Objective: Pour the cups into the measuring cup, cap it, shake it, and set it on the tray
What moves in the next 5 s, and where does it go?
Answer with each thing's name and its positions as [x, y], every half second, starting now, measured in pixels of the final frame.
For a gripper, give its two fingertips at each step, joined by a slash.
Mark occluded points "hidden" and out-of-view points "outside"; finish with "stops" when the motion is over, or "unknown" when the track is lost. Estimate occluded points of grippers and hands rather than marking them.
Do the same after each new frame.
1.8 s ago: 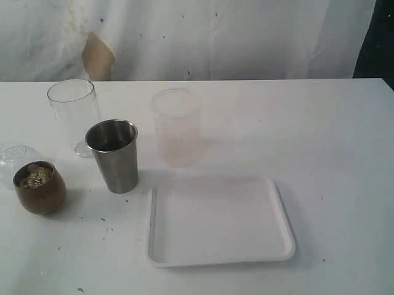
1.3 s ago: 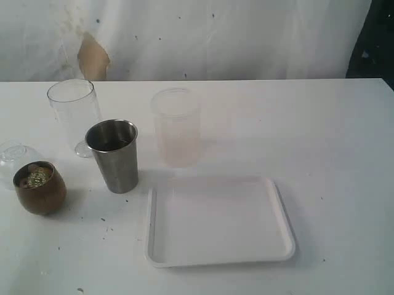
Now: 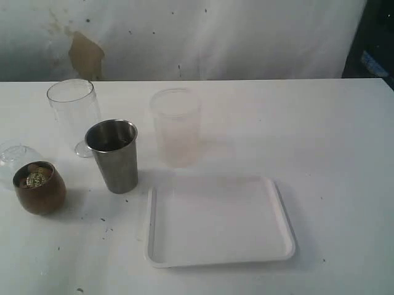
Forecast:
brown wooden cup: [40, 188] [40, 188] [40, 188] [40, 188] [40, 188] [34, 173] [9, 102] [2, 47] [2, 47] [13, 58] [30, 57]
brown and gold solid pieces: [36, 178] [36, 178] [36, 178] [36, 178] [35, 178] [28, 163] [1, 93] [0, 37] [7, 42] [21, 55] [41, 60]
robot's left gripper: outside outside/[26, 159] [4, 185]/[43, 188] [14, 182]/[63, 184] [23, 184]/[70, 187] [29, 183]/[66, 188] outside/[31, 90] outside/[22, 50] outside/[22, 67] outside/[27, 79] [20, 41]/[43, 79]

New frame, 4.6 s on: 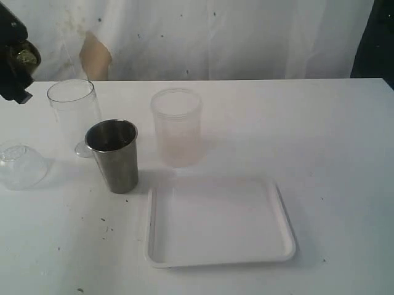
brown wooden cup: [16, 60] [34, 56] [47, 53] [53, 56] [58, 58] [62, 59] [65, 58] [68, 58] stops
brown and gold solid pieces: [24, 58] [46, 60] [62, 61] hidden hidden hidden hidden hidden hidden [69, 85] [84, 141]
robot's left gripper: outside/[31, 80] [25, 38]/[46, 77] [46, 27]/[51, 70] [56, 29]/[56, 70] [58, 33]/[48, 71] [66, 37]/[50, 72] [68, 39]/[47, 71] [83, 39]/[59, 68] [83, 39]/[59, 68] [85, 44]/[55, 64] [87, 45]/[55, 62]

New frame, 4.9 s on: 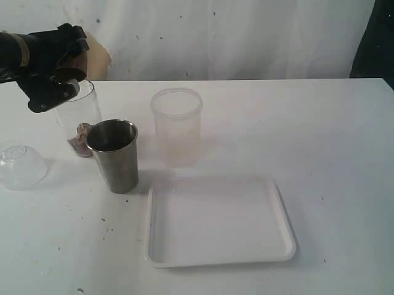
brown wooden cup: [68, 58] [72, 53] [77, 52] [56, 32] [18, 23] hidden hidden hidden hidden hidden [24, 178]
robot's left gripper: [87, 45]/[55, 62] [93, 38]/[61, 55] [95, 34]/[65, 51] [56, 5]/[50, 45] outside/[24, 45] outside/[19, 51] outside outside outside outside [3, 139]/[42, 150]

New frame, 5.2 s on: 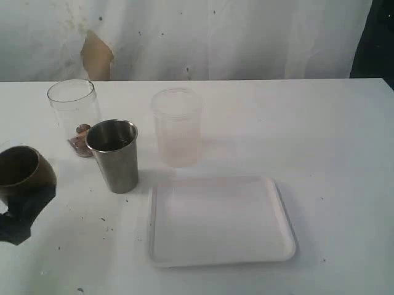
brown wooden cup: [24, 178] [42, 215] [47, 228] [50, 227] stops
robot's left gripper: [12, 169]/[51, 185] [34, 211]/[67, 226] [35, 212]/[70, 227] [31, 186]/[67, 199] outside outside outside outside outside outside outside

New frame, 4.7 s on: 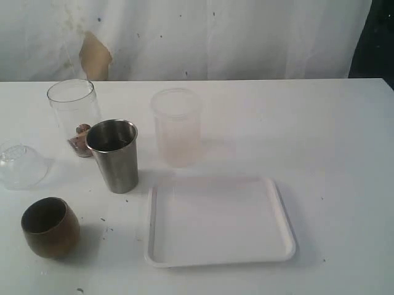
steel cup: [114, 155] [114, 155] [114, 155] [114, 155] [114, 155] [114, 155] [114, 155] [114, 155] [108, 140] [94, 84] [92, 63]
robot's right gripper: outside [313, 84]/[314, 83] [179, 168]/[200, 140] [131, 188]/[159, 152] [111, 184]/[147, 146] [105, 183]/[145, 153] [91, 174]/[131, 147] [94, 164]/[126, 145] [86, 150]/[120, 130] [75, 96]/[110, 71] [75, 63]/[102, 30]

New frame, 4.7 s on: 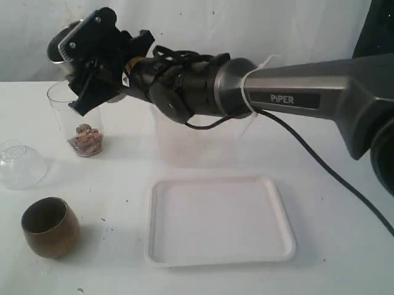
steel cup: [88, 61] [94, 65] [100, 68] [102, 67] [101, 62] [108, 52] [104, 44] [105, 41] [104, 40] [103, 37] [102, 37]
clear domed lid: [22, 166] [22, 166] [22, 166] [22, 166] [22, 166] [22, 166] [19, 167] [11, 169] stops
robot's right gripper: [73, 77]/[104, 47] [86, 67]/[110, 35] [96, 86]/[111, 51] [96, 81]/[108, 44] [97, 77]/[108, 39] [98, 72]/[105, 33] [97, 62]/[104, 24] [102, 61]/[104, 21] [104, 58]/[101, 18] [106, 54]/[100, 14] [102, 54]/[98, 13]

